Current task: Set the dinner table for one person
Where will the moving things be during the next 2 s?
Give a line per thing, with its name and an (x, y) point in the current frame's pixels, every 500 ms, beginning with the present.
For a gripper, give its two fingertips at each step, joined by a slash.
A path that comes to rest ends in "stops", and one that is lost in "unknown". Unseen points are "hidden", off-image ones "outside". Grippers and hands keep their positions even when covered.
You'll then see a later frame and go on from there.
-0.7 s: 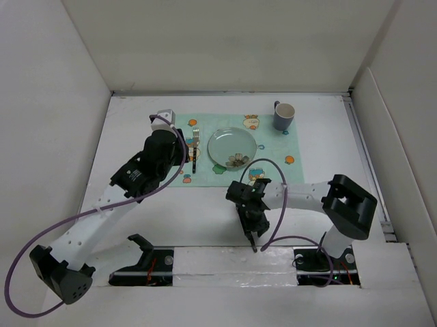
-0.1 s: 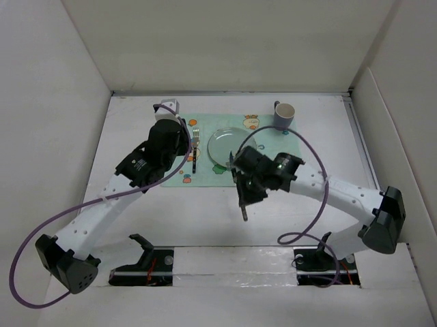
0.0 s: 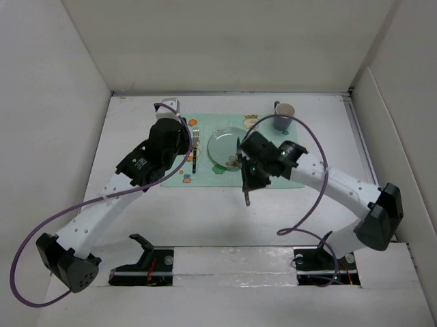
table knife with dark handle: (243, 171) (258, 152) (265, 145) stops
robot's right gripper: (245, 190)/(246, 190) (263, 154)/(264, 154) (266, 157)/(267, 157) (268, 161)/(269, 161) (263, 149)/(278, 150)

